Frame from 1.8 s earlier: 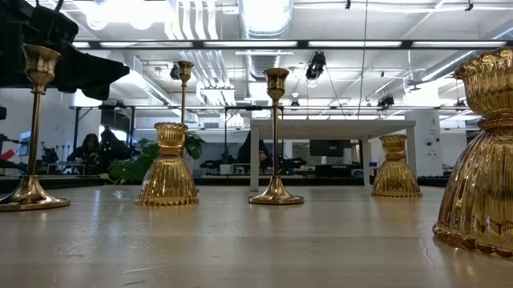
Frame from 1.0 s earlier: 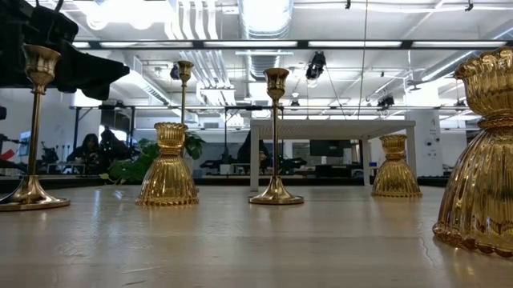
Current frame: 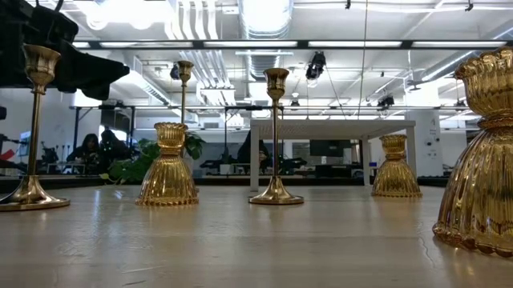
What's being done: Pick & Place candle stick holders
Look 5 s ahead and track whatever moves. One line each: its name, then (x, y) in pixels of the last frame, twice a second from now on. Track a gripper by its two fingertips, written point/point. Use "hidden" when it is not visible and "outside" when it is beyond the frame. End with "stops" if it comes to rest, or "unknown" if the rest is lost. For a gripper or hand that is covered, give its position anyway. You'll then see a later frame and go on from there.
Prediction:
slim brass candlestick holder: hidden hidden hidden hidden hidden hidden hidden hidden (479, 68) (443, 58) (381, 40)
robot's left gripper: (127, 80)/(122, 77) (127, 80)/(122, 77) (127, 80)/(122, 77) (127, 80)/(122, 77) (127, 80)/(122, 77) (127, 80)/(122, 77) (127, 80)/(122, 77) (127, 80)/(122, 77) (128, 31)/(123, 21) (137, 1)/outside outside

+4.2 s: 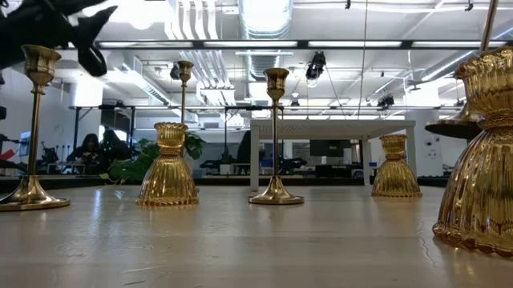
slim brass candlestick holder: (479, 68) (418, 51) (357, 33) (296, 16) (252, 16) (223, 14) (218, 13) (225, 12) (241, 15) (268, 22) (284, 30)
robot's left gripper: (124, 10)/outside outside outside outside outside outside outside outside outside outside (294, 26)/(294, 26)
robot's right gripper: outside outside outside outside outside outside outside outside outside outside (442, 2)/(442, 2)

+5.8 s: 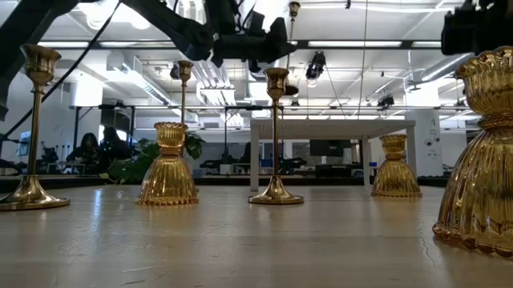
slim brass candlestick holder: (289, 50) (281, 62) (274, 73) (276, 82) (271, 86) (266, 89) stops
robot's left gripper: (295, 49)/(296, 48) (279, 62)/(279, 62) (280, 71)/(281, 70) (277, 83)/(278, 82) (277, 87)/(278, 86) (274, 91)/(274, 91) (274, 92)/(275, 91) (274, 95)/(275, 94) (273, 95)/(276, 92) (272, 92)/(276, 88) (263, 91)/(267, 87)
robot's right gripper: (470, 94)/(470, 94) (474, 123)/(474, 123) (492, 158)/(492, 158) (497, 155)/(497, 155) stops

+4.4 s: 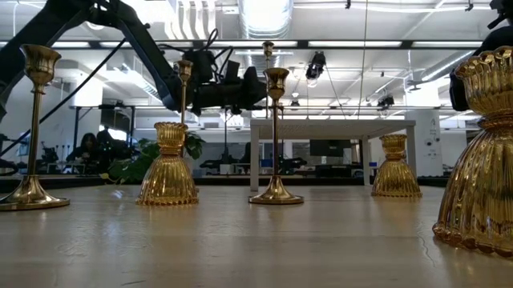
slim brass candlestick holder: (184, 130) (184, 130) (184, 130) (184, 130) (184, 130) (184, 130) (184, 130) (184, 130) (190, 96) (209, 46) (255, 26)
robot's left gripper: (272, 91)/(276, 87) (266, 91)/(270, 87) (247, 83)/(250, 78) (207, 43)/(210, 35) (168, 32)/(168, 20) (151, 86)/(152, 78) (176, 113)/(179, 109) (191, 109)/(195, 105) (199, 84)/(199, 83) (210, 11)/(211, 10) outside
robot's right gripper: (496, 152)/(496, 152) (496, 152)/(496, 152) (494, 153)/(494, 153) (494, 153)/(494, 153) (494, 153)/(494, 153) (494, 153)/(494, 153) (494, 153)/(494, 153) (494, 153)/(494, 153) (495, 154)/(495, 154) (476, 116)/(476, 116) (399, 6)/(399, 6)

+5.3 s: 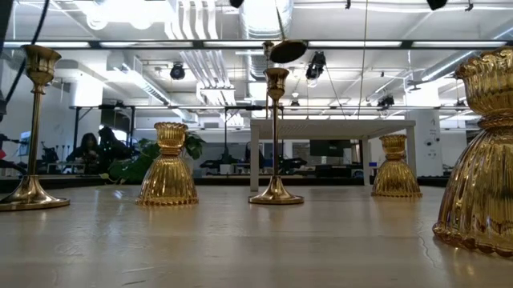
slim brass candlestick holder: (281, 22) (301, 14) (299, 19) (297, 21) (297, 21) (313, 23) (343, 29) (363, 42) (356, 61) (352, 77) (353, 85)
robot's left gripper: outside outside outside outside outside outside outside outside (216, 8)/(220, 2) stops
robot's right gripper: outside outside outside outside outside outside outside (360, 28)/(360, 28) (348, 57)/(348, 57) (345, 70)/(345, 70) (346, 81)/(346, 81)

